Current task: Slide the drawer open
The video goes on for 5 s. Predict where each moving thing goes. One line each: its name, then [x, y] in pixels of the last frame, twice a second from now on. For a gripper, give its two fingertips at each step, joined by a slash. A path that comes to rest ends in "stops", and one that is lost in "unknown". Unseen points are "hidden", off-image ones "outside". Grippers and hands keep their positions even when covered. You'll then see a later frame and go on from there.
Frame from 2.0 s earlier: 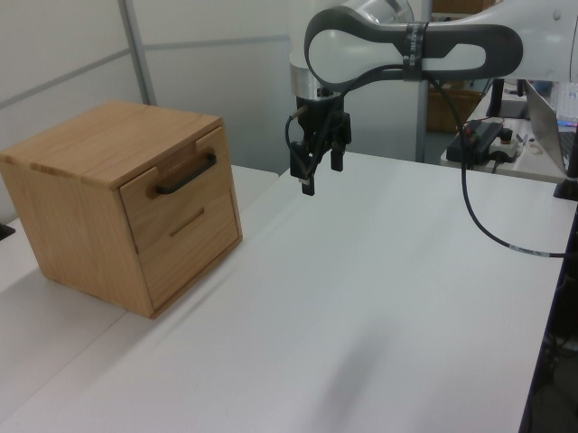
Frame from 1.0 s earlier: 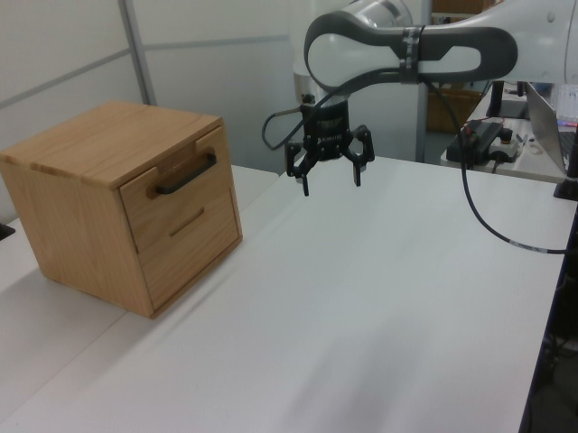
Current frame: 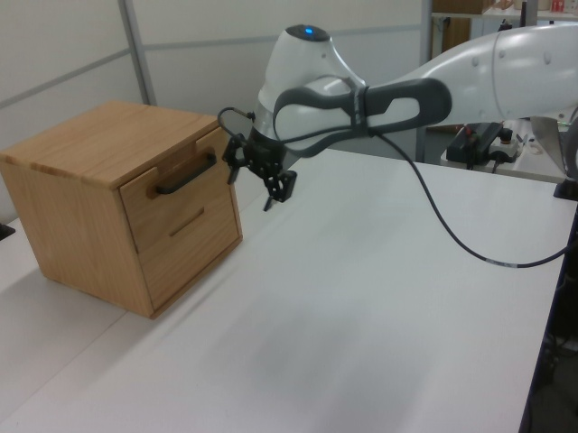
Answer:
wooden drawer with black handle: [144, 181] [144, 181] [144, 181] [144, 181] [144, 181] [144, 181] [146, 182] [152, 184] [161, 186] [172, 189] [182, 192]
gripper: [268, 209]/[235, 184] [234, 196]/[208, 164] [215, 197]/[193, 162] [200, 186]/[190, 169] [195, 179]/[191, 173] [195, 179]/[191, 173] [199, 180]/[194, 174] [206, 182]/[201, 176] [218, 185]/[213, 179] [231, 188]/[226, 183] [243, 191]/[237, 186]

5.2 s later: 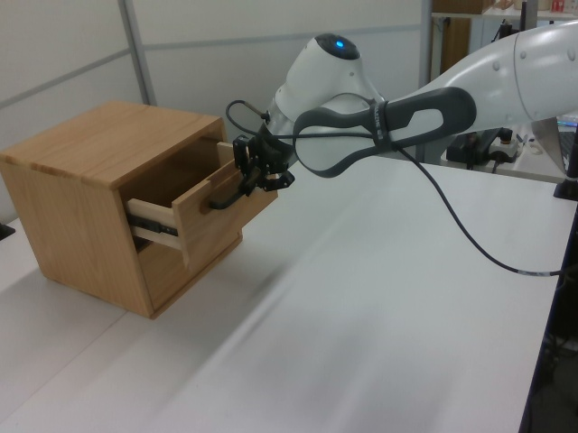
wooden drawer with black handle: [185, 193] [209, 200] [218, 203] stops
gripper: [248, 193]/[242, 188] [278, 210]/[271, 207] [302, 202]/[295, 199] [320, 194]/[312, 192] [338, 183]/[319, 182] [360, 182]/[320, 193] [373, 181]/[349, 202] [359, 176]/[343, 202] [348, 183]/[332, 211] [346, 188]/[326, 216] [346, 190]/[326, 218]

